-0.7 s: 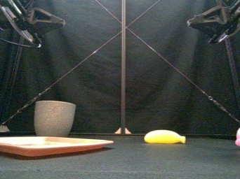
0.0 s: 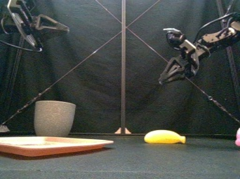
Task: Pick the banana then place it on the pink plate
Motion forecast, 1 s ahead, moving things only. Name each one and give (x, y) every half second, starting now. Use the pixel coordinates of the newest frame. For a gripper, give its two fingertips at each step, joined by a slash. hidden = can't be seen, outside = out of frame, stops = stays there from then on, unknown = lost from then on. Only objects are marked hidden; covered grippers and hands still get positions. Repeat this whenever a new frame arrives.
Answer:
left gripper: (69, 30)/(68, 31) (69, 31)/(68, 33) (69, 36)/(68, 38)
right gripper: (161, 84)/(159, 81) (165, 114)/(160, 108) (171, 132)/(166, 129)

